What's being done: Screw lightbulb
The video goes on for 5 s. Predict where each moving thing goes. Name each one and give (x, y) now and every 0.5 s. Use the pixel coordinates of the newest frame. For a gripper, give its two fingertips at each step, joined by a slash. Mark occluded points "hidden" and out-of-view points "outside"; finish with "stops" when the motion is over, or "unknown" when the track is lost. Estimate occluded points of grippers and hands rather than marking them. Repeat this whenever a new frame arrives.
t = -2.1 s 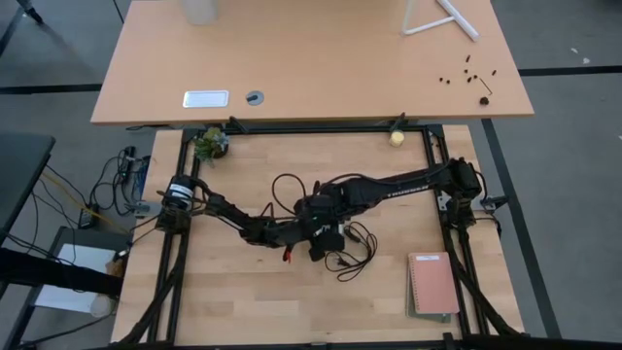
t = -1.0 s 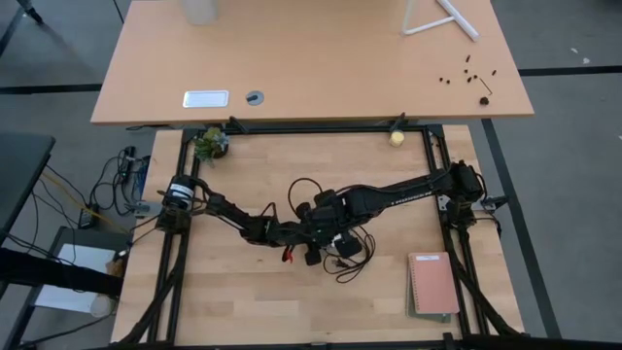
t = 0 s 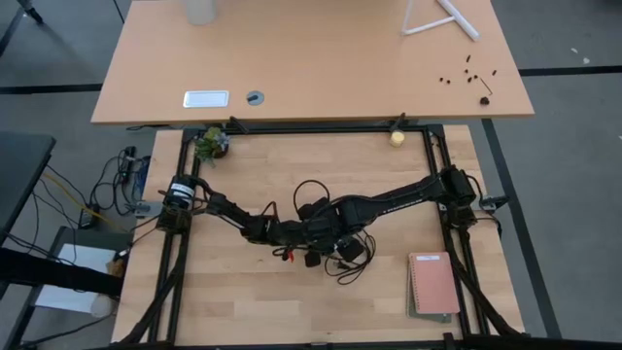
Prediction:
robot's right gripper: (336, 245)/(321, 224) (333, 244)/(321, 226) (331, 241)/(323, 225) (329, 240)/(323, 223) (325, 237)/(325, 220) (320, 232)/(328, 217) (318, 226)/(326, 210) (318, 237)/(320, 212) (319, 237)/(314, 211) (328, 240)/(318, 214) (335, 238)/(316, 220)

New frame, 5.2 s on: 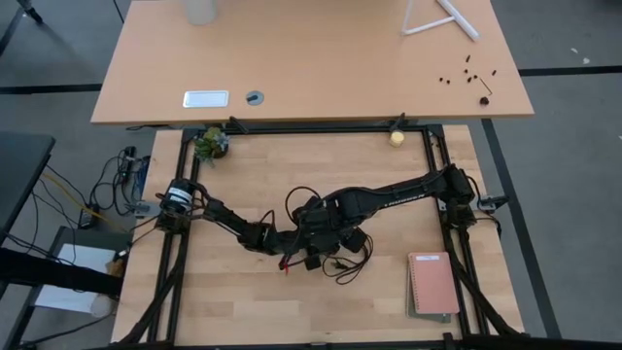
robot's right gripper: (337, 239)/(316, 223) (337, 237)/(315, 226) (335, 236)/(316, 225) (335, 240)/(319, 228) (332, 239)/(316, 226) (328, 236)/(318, 221) (323, 237)/(320, 219) (315, 233)/(325, 218) (315, 238)/(321, 219) (321, 246)/(313, 222) (329, 241)/(313, 220)

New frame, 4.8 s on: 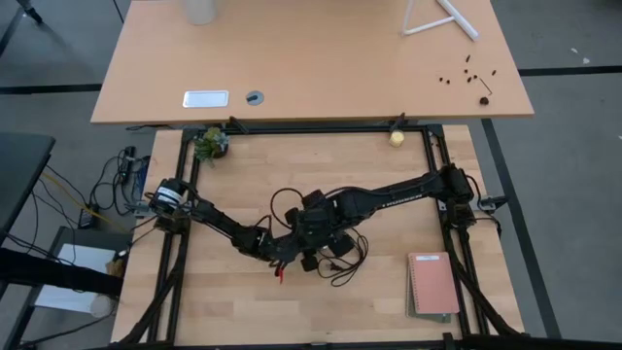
robot's right gripper: (326, 238)/(312, 216) (332, 242)/(314, 223) (331, 241)/(310, 227) (333, 242)/(311, 229) (329, 240)/(316, 230) (325, 244)/(317, 228) (317, 237)/(321, 220) (316, 237)/(321, 217) (322, 241)/(315, 216) (336, 241)/(316, 227) (331, 241)/(318, 230)

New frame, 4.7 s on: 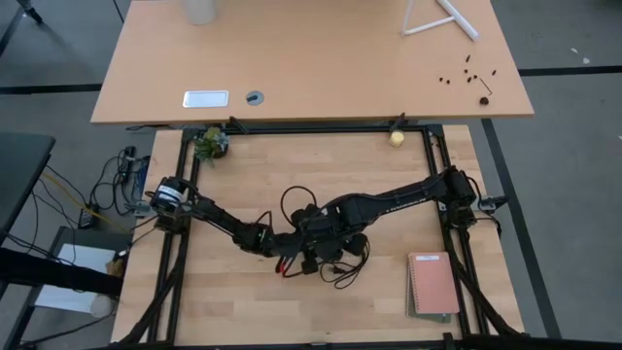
robot's right gripper: (335, 241)/(316, 230) (329, 241)/(319, 227) (320, 234)/(325, 217) (324, 238)/(321, 214) (333, 237)/(314, 223) (326, 237)/(318, 222) (319, 236)/(323, 218) (333, 239)/(317, 224) (328, 240)/(317, 226) (316, 237)/(321, 219) (325, 238)/(316, 221)

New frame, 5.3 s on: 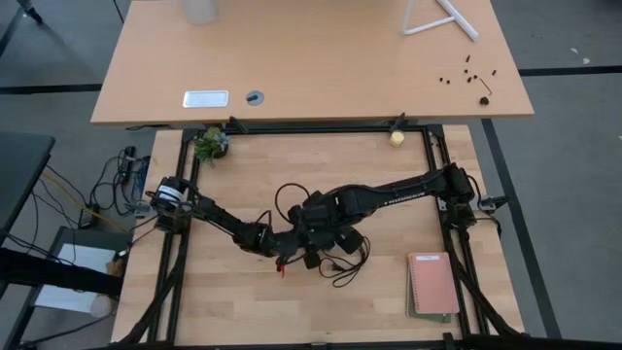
robot's right gripper: (332, 235)/(318, 220) (326, 233)/(319, 216) (321, 237)/(321, 217) (333, 237)/(315, 223) (329, 232)/(317, 219) (320, 232)/(325, 214) (328, 236)/(317, 217) (335, 238)/(315, 228) (335, 232)/(319, 224) (316, 234)/(317, 216) (323, 236)/(317, 218)

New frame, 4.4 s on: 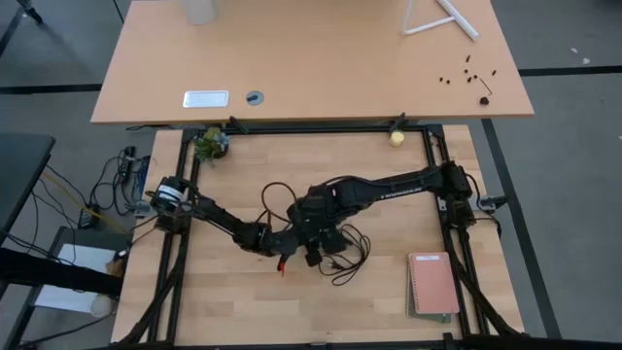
robot's left gripper: (325, 220)/(330, 231) (325, 220)/(330, 231) (325, 220)/(330, 231) (325, 220)/(330, 231) (325, 221)/(330, 232) (319, 222)/(324, 233) (317, 223)/(322, 235) (314, 228)/(320, 243) (301, 234)/(307, 251) (298, 236)/(306, 251) (303, 227)/(311, 245)
robot's right gripper: (320, 236)/(316, 217) (320, 235)/(317, 217) (332, 232)/(320, 219) (323, 232)/(318, 216) (314, 237)/(311, 217) (320, 230)/(316, 209) (332, 241)/(330, 220) (345, 280)/(344, 258) (352, 283)/(355, 262) (335, 266)/(341, 247) (326, 252)/(331, 235)

